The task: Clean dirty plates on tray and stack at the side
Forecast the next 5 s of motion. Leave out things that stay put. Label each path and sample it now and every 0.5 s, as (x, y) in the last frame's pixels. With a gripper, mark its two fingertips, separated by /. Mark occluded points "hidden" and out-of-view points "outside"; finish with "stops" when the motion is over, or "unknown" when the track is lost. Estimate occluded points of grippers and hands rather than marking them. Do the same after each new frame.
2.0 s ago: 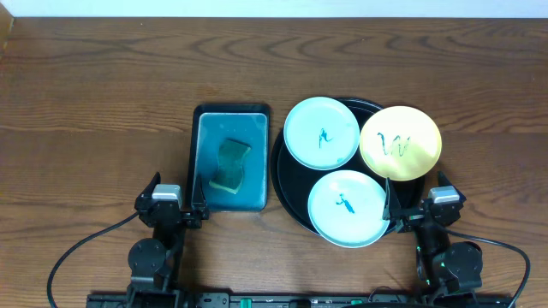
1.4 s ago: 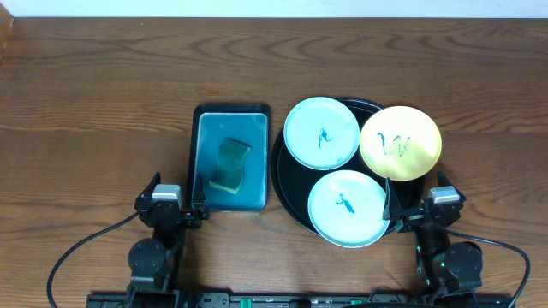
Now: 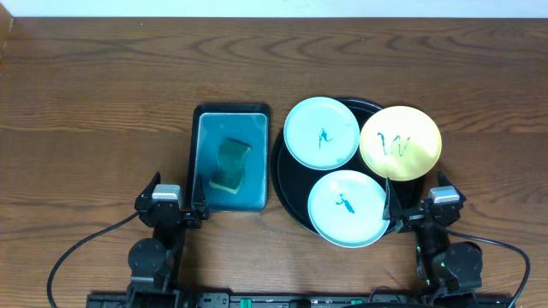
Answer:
robot's left gripper: (159, 175)/(197, 176) (159, 175)/(197, 176) (159, 175)/(197, 176) (159, 175)/(197, 176) (159, 175)/(197, 176) (159, 175)/(197, 176) (159, 175)/(197, 176) (160, 176)/(196, 175) (159, 172)/(194, 168) (170, 150)/(206, 146) (168, 155)/(205, 150)
robot's right gripper: (389, 179)/(436, 173) (389, 179)/(436, 173) (390, 178)/(437, 172) (397, 174)/(446, 171) (399, 178)/(447, 176) (398, 165)/(447, 160) (384, 171)/(429, 162) (382, 165)/(427, 157) stops

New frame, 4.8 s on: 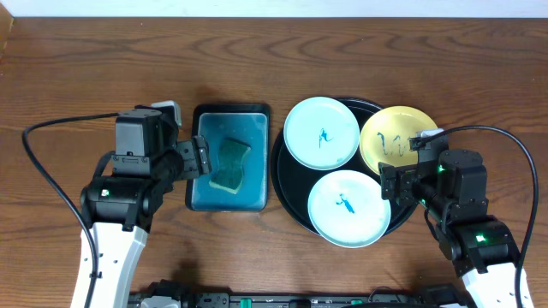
robot's left gripper: (168, 151)/(205, 147) (168, 141)/(204, 136) (194, 133)/(226, 133) (226, 162)/(244, 165) (219, 162)/(237, 165) (222, 165)/(238, 167) (229, 168)/(231, 168) (225, 154)/(228, 154) (230, 171)/(233, 171) (230, 171)/(232, 171) (229, 161)/(231, 161)
robot's right gripper: (381, 164)/(425, 157) (381, 164)/(425, 157) (381, 164)/(425, 157) (381, 164)/(425, 157) (380, 164)/(425, 157) (380, 164)/(425, 157) (380, 164)/(425, 157) (380, 164)/(425, 157) (380, 174)/(424, 168) (382, 193)/(409, 192) (379, 200)/(399, 199)

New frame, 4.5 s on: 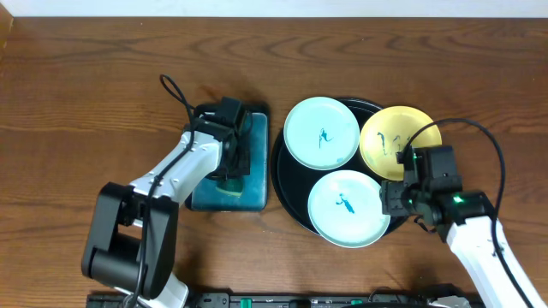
green and yellow sponge: (231, 169) (232, 161) (232, 163) (233, 163) (236, 163) (236, 161) (234, 148) (232, 137) stops
light blue plate: (348, 209) (347, 208) (341, 205) (335, 197) stops
light blue plate: (321, 133) (321, 133) (322, 131) (324, 123) stops
robot's left gripper: (230, 171)/(232, 171) (229, 161)/(231, 161) (229, 162)/(231, 162) (229, 162)/(231, 162) (233, 163)/(235, 163) (237, 162)/(239, 162) (236, 148)/(238, 148) (226, 138)/(227, 138) (226, 131)/(227, 131) stops
robot's right gripper: (382, 193)/(409, 192) (379, 200)/(399, 199) (374, 195)/(375, 195) (371, 190)/(371, 190) stops

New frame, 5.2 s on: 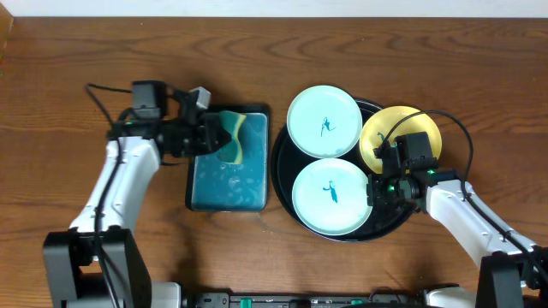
green and yellow sponge: (230, 137) (238, 145) (246, 153) (252, 161) (254, 165) (259, 165) (259, 155) (250, 145) (243, 134) (239, 127) (237, 121)
robot's left gripper: (227, 139)/(228, 138) (228, 146)/(231, 146) (238, 155)/(240, 155) (248, 158)/(251, 158) (250, 165)/(252, 164) (257, 168)/(259, 168) (254, 153)/(257, 153) (240, 144)/(243, 144) (226, 132)/(228, 132) (224, 128)/(226, 128) (223, 123)/(225, 123)

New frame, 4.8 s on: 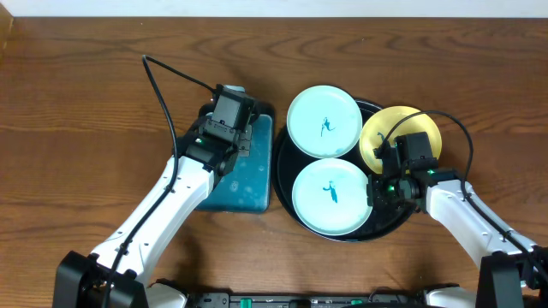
green and yellow sponge: (239, 127) (235, 114) (237, 126) (241, 137) (246, 134) (278, 127) (328, 163) (336, 182) (325, 184) (327, 180) (333, 176)
robot's left gripper: (223, 128)/(226, 128) (224, 114)/(226, 114) (227, 130)/(230, 130) (233, 139)/(236, 139) (243, 135)/(245, 135) (273, 121)/(275, 121) (329, 164)/(331, 165) (339, 184)/(341, 185) (314, 182)/(317, 183) (336, 165)/(338, 166) (324, 184)/(326, 185)

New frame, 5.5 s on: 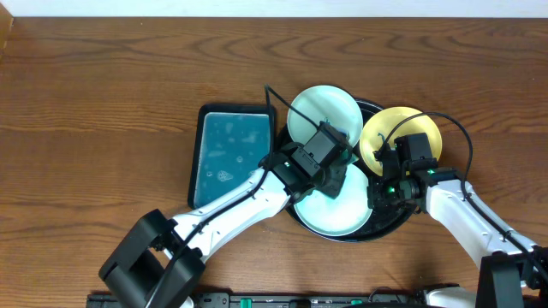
green and yellow sponge: (339, 171) (346, 165) (329, 187) (342, 171) (334, 163) (312, 160) (266, 148) (239, 152) (237, 159) stops
light blue plate: (333, 198) (333, 198) (333, 198) (333, 198) (333, 198) (333, 198) (333, 198) (332, 198) (338, 191) (348, 177) (359, 164)
robot's left gripper: (333, 171)/(335, 172) (344, 164)/(346, 164) (325, 186)/(327, 187) (341, 167)/(343, 168) (333, 179)/(335, 180) (314, 170)/(316, 170) (255, 146)/(258, 146) (233, 153)/(235, 153) (233, 159)/(235, 159) stops
robot's right gripper: (369, 195)/(369, 195) (369, 195)/(369, 195) (369, 195)/(369, 195) (369, 195)/(369, 195) (369, 195)/(369, 195) (369, 195)/(369, 195) (369, 195)/(369, 195) (369, 197)/(369, 197) (369, 194)/(369, 194) (396, 167)/(396, 167) (406, 149)/(406, 149)

